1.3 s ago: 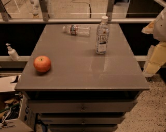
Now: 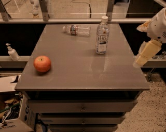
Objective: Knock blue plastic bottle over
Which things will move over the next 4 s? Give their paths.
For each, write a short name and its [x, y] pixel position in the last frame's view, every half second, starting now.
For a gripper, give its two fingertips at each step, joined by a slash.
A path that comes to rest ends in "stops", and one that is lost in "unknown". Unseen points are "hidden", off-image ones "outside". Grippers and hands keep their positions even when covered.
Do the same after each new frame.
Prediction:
clear plastic tea bottle with blue and white label: [103, 37] [103, 37] [103, 37] [103, 37] [103, 37] [101, 37] [100, 37] [98, 36] [93, 37]
white robot gripper with yellow fingers: [135, 65]/[137, 29] [129, 63]/[133, 30] [121, 60]/[125, 30] [113, 57]/[118, 29] [104, 54]/[110, 28] [101, 53]/[107, 26] [97, 53]/[104, 25] [92, 50]/[100, 23] [87, 49]/[96, 22]

